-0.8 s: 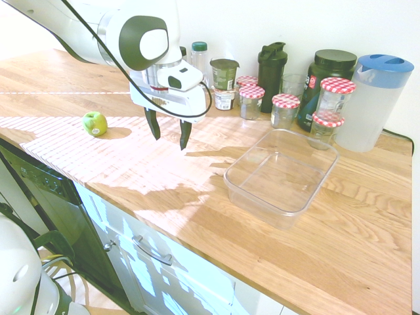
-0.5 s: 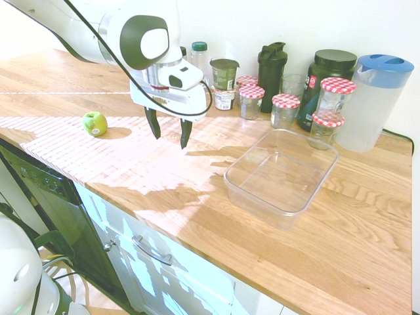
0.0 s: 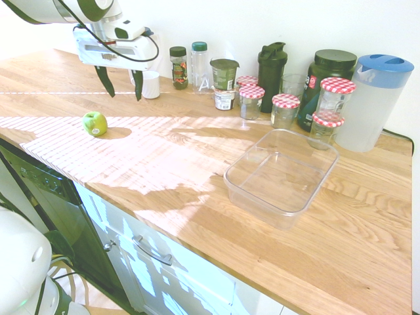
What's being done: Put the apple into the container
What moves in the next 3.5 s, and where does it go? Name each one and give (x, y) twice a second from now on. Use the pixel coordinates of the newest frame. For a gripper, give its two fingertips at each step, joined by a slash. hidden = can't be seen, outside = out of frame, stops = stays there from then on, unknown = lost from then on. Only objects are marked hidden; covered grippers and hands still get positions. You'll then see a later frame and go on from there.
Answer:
green apple: (95, 124) (95, 124) (96, 124) (99, 121) (123, 104) (199, 108) (255, 150) (272, 167)
gripper: (140, 97)/(116, 93) (109, 109)/(84, 109) (111, 123)/(86, 125) (112, 125)/(88, 125) (135, 102)/(115, 100) (218, 103)/(196, 95) (270, 167)/(245, 152) (281, 185)/(257, 171)

